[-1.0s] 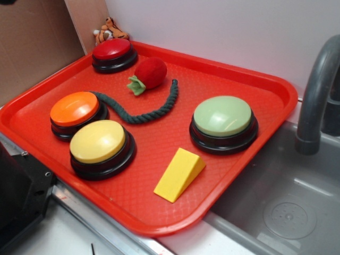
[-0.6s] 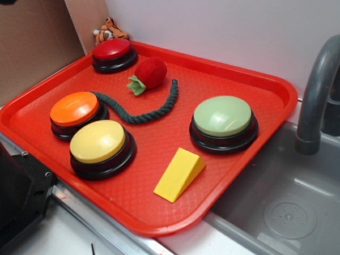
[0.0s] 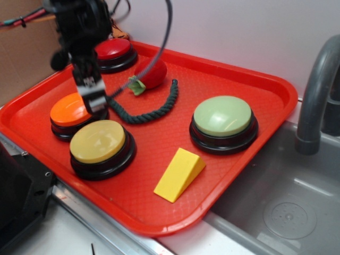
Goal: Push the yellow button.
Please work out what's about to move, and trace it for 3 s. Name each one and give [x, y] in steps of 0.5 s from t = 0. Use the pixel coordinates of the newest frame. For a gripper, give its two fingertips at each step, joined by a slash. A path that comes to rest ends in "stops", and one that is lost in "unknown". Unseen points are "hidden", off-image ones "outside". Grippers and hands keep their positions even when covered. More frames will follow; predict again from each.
robot's right gripper: [90, 74]/[100, 100] [114, 103]/[117, 134] [89, 99]/[93, 126] [90, 110]/[93, 136] [73, 67]/[80, 91] [61, 19]/[78, 35] [56, 6]/[80, 17]

